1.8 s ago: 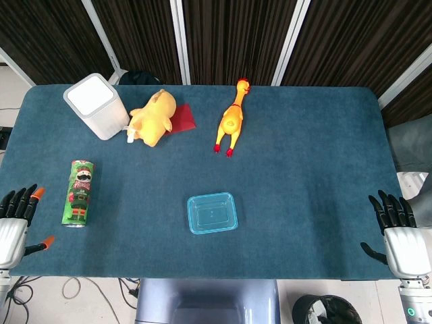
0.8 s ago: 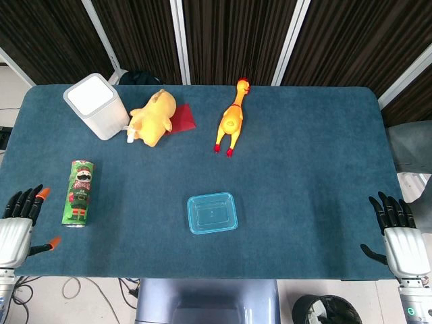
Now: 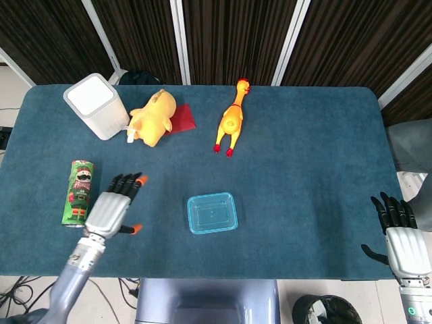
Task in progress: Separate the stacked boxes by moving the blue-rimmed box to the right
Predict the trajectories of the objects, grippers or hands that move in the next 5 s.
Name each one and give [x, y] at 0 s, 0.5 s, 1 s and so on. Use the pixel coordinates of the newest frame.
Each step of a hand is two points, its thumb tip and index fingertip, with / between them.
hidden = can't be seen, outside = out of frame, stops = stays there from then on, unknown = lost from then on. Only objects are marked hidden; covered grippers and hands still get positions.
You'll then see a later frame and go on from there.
blue translucent plastic lid: [212, 213] [212, 213] [212, 213] [212, 213] [215, 211] [217, 202] [217, 200] [217, 200] [218, 199] [219, 199] [222, 199]
clear plastic box: [212, 214] [212, 214] [212, 214] [212, 214] [215, 211] [217, 203] [217, 201] [217, 201] [218, 200] [219, 200] [222, 200]
left robot hand: [141, 225]/[147, 177] [163, 229]/[169, 181] [180, 233]/[188, 186] [191, 235]/[199, 190] [200, 232]/[209, 186] [198, 217]/[204, 172] [198, 217]/[201, 173] [202, 218]/[209, 174] [207, 218]/[217, 173] [211, 217]/[221, 173] [213, 216]/[225, 175]

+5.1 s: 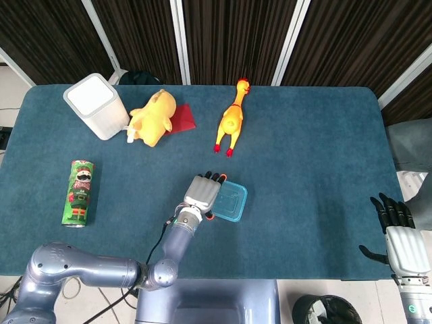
blue translucent plastic lid: [222, 199] [225, 202] [229, 207] [233, 210] [240, 212] [243, 213] stops
clear plastic box: [222, 200] [225, 203] [229, 208] [233, 211] [239, 212] [242, 214] stops
left robot hand: [213, 216]/[225, 176] [211, 217]/[229, 178] [215, 221]/[234, 183] [220, 225]/[238, 186] [227, 227]/[243, 188] [231, 228]/[247, 188] stops
right robot hand: [359, 246]/[371, 198] [350, 248]/[358, 198] [312, 244]/[314, 197] [285, 242]/[285, 196] [268, 242]/[268, 196] [257, 240]/[260, 194] stops

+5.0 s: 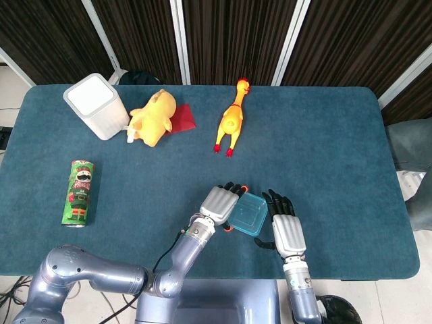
clear plastic box: [243, 213] [243, 215] [244, 216] [244, 216] [244, 217] [243, 217] [242, 216] [242, 222] [241, 220] [239, 217] [239, 216]
left robot hand: [232, 228]/[247, 188] [232, 231]/[248, 191] [232, 232]/[248, 192] [232, 232]/[249, 192] [232, 232]/[249, 192] [232, 231]/[249, 192] [230, 230]/[247, 191] [232, 235]/[251, 196] [232, 232]/[252, 192] [229, 229]/[248, 189] [228, 229]/[248, 188]
right robot hand: [254, 239]/[263, 193] [254, 240]/[262, 194] [252, 240]/[261, 193] [251, 239]/[262, 192] [249, 238]/[262, 191] [249, 238]/[261, 190] [247, 236]/[258, 188] [250, 234]/[261, 183] [253, 234]/[258, 191] [253, 229]/[255, 198] [255, 222]/[254, 209]

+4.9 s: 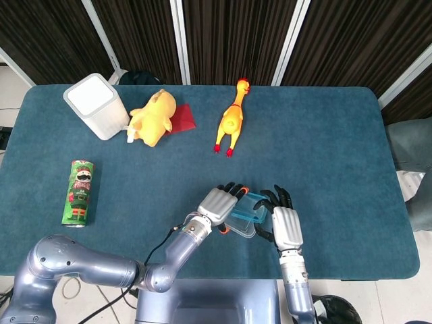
blue translucent plastic lid: [246, 207] [246, 205] [248, 204] [246, 198] [255, 193] [278, 184] [300, 184] [306, 183] [301, 175] stops
left robot hand: [228, 229]/[248, 189] [227, 228]/[248, 186] [227, 227]/[249, 184] [224, 220]/[243, 175] [218, 212]/[235, 164] [210, 204]/[225, 154] [190, 199]/[200, 148] [158, 205]/[163, 151] [118, 220]/[118, 166] [75, 235]/[71, 184] [50, 244]/[43, 195]
right robot hand: [255, 223]/[254, 209] [257, 221]/[254, 211] [260, 216]/[257, 207] [261, 206]/[260, 199] [267, 194]/[267, 187] [288, 180]/[290, 172] [310, 179]/[311, 167] [325, 187]/[328, 164] [339, 202]/[349, 164] [362, 230]/[373, 185] [377, 246]/[387, 198]

